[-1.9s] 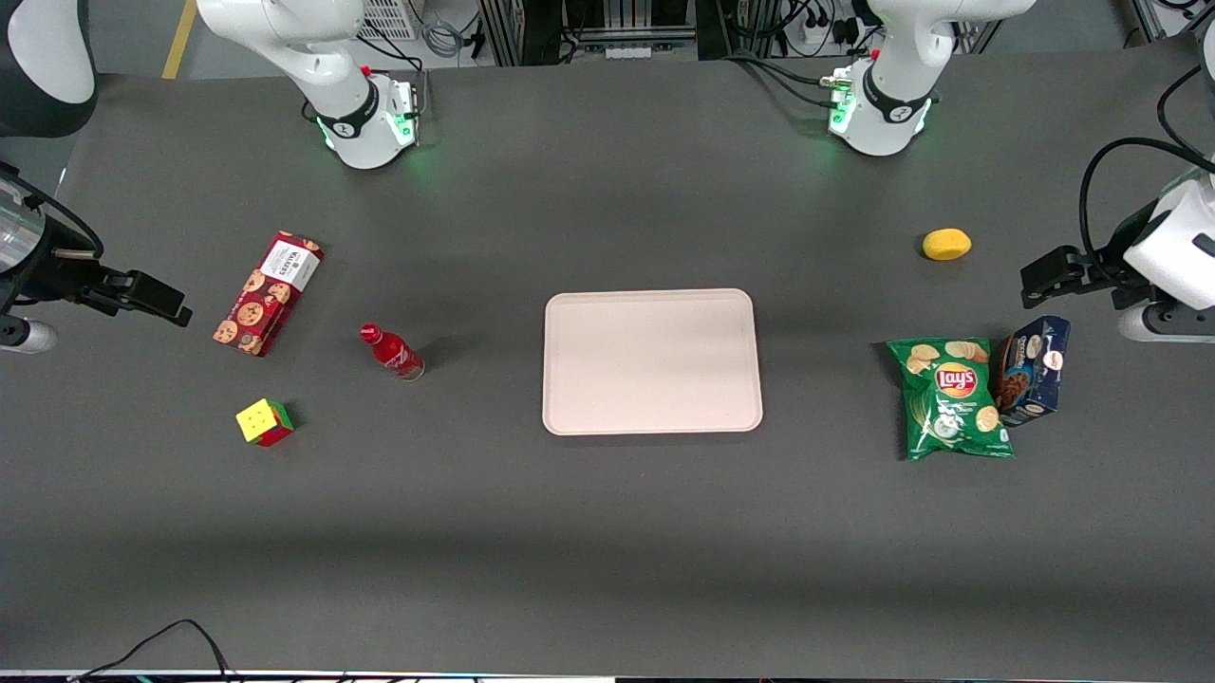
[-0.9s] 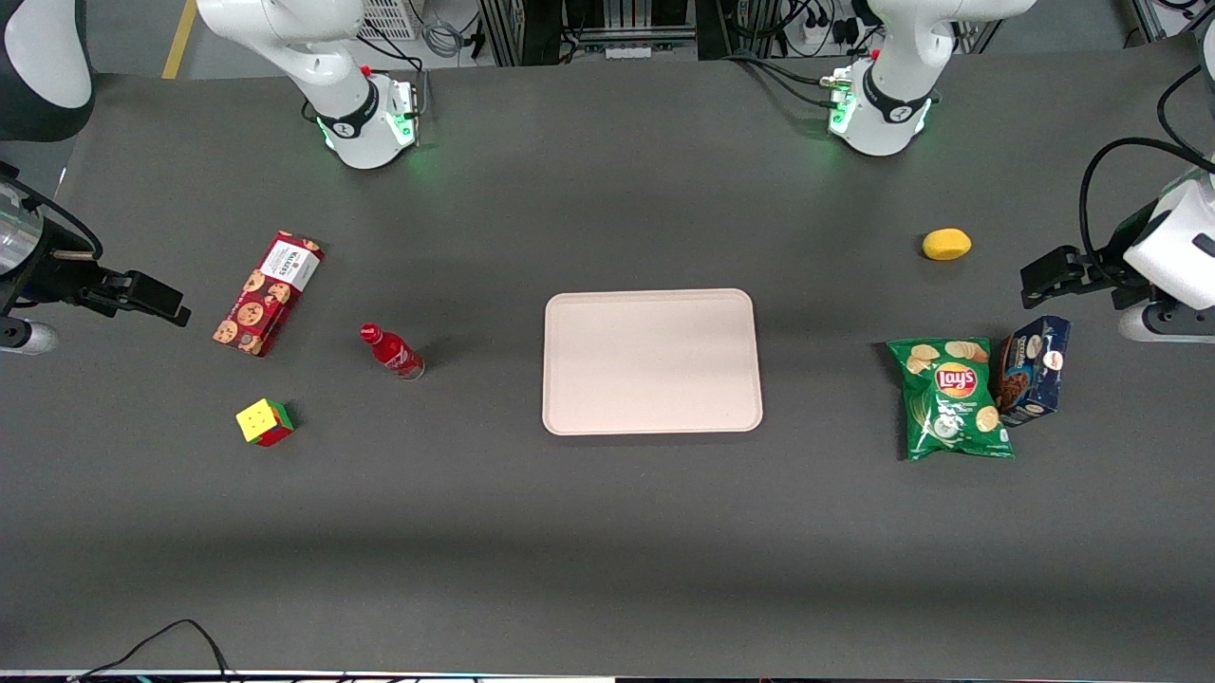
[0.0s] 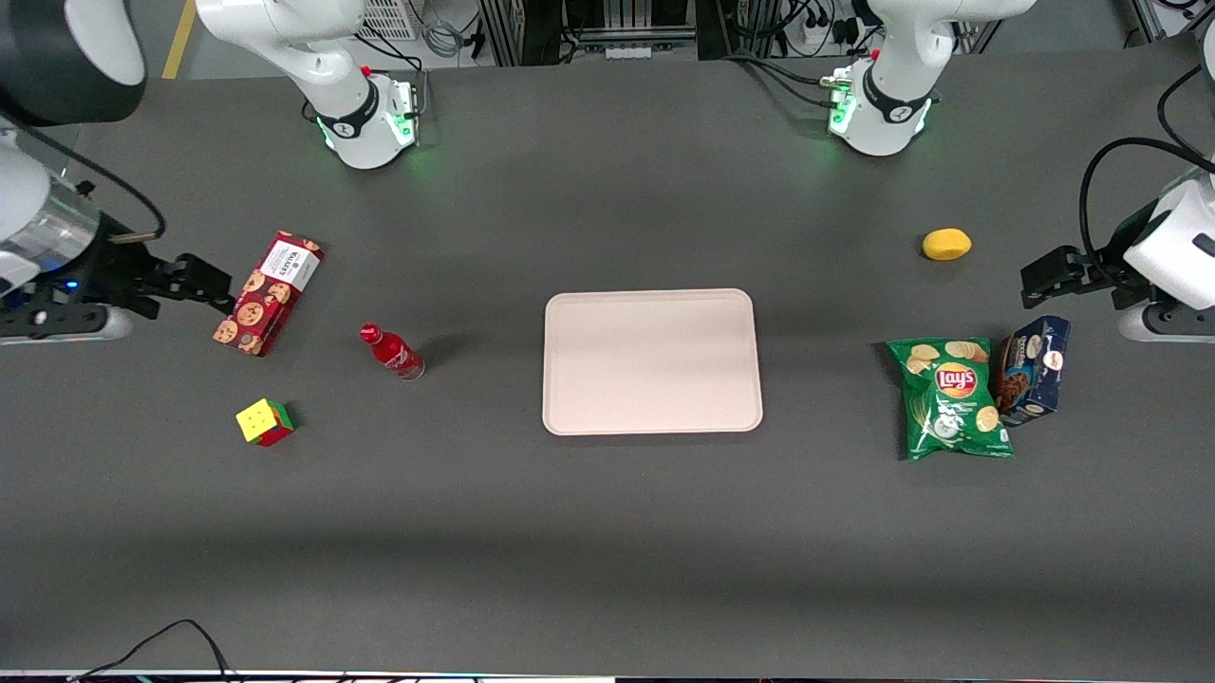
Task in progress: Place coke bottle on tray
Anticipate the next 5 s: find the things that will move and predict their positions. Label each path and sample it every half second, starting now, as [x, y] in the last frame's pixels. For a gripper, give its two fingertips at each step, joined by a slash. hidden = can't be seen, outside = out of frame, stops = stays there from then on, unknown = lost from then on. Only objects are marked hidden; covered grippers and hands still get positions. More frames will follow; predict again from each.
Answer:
red coke bottle: [393, 353] [393, 353] [393, 353] [393, 353] [393, 353] [393, 353] [393, 353] [393, 353] [394, 353] [397, 353] [366, 320]
gripper: [159, 313]/[228, 310] [249, 292]/[319, 280] [297, 321]/[359, 311] [330, 342]/[386, 332] [341, 346]/[395, 336] [347, 349]/[400, 340] [353, 351]/[405, 342] [355, 347]/[406, 338] [367, 347]/[400, 341] [375, 346]/[400, 341] [360, 330]/[387, 325]

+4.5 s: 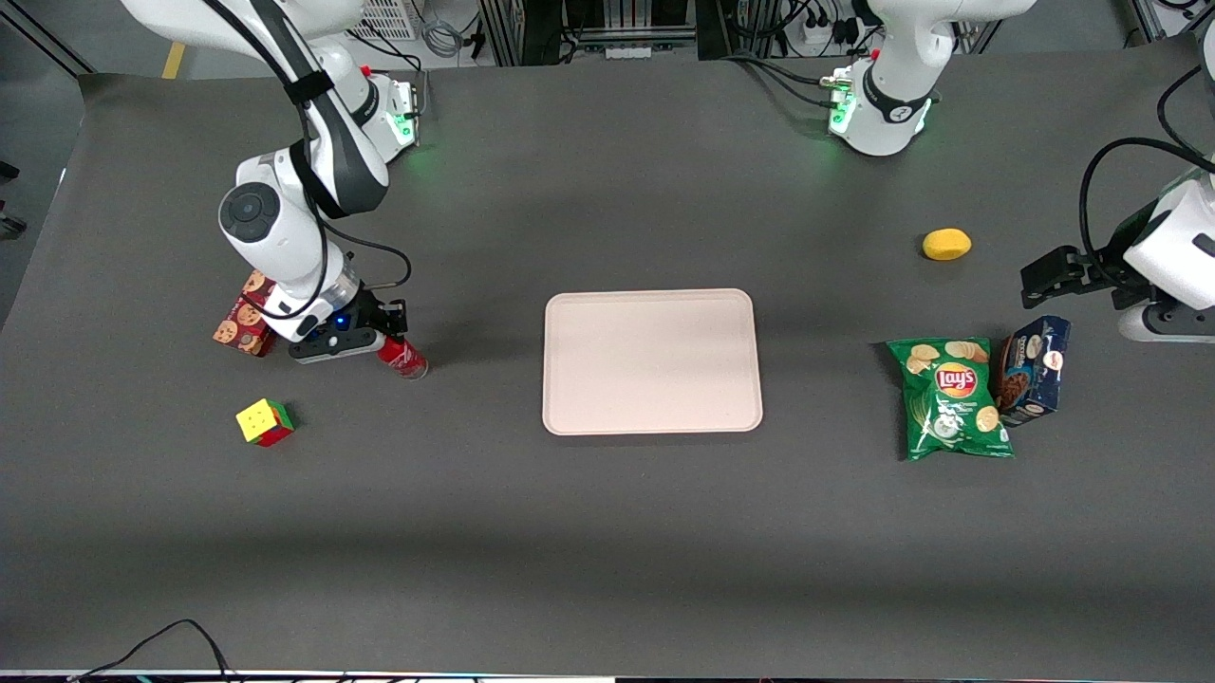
red coke bottle: [397, 353] [367, 320] [336, 288] [380, 261] [488, 244] [542, 289] [568, 334] [571, 348] stops
gripper: [375, 346]/[400, 341] [360, 330]/[388, 325] [291, 268]/[325, 261] [339, 251]/[372, 244] [465, 217]/[499, 215] [538, 279]/[568, 278] [554, 327]/[581, 326] [561, 341]/[588, 340] [560, 344]/[587, 343] [555, 343]/[591, 343] [545, 342]/[599, 341]

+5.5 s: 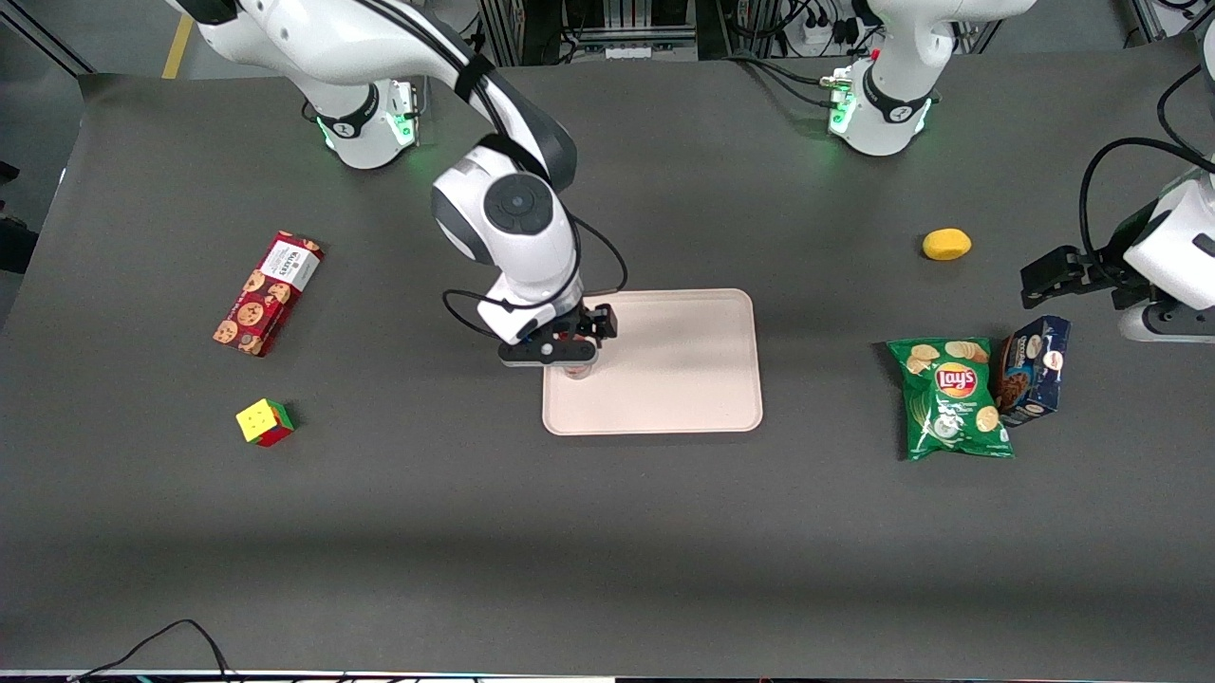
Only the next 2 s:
gripper: [542, 344]/[599, 343] [406, 315]/[478, 312] [250, 313]/[322, 323] [163, 304]/[223, 323] [136, 303]/[195, 321]

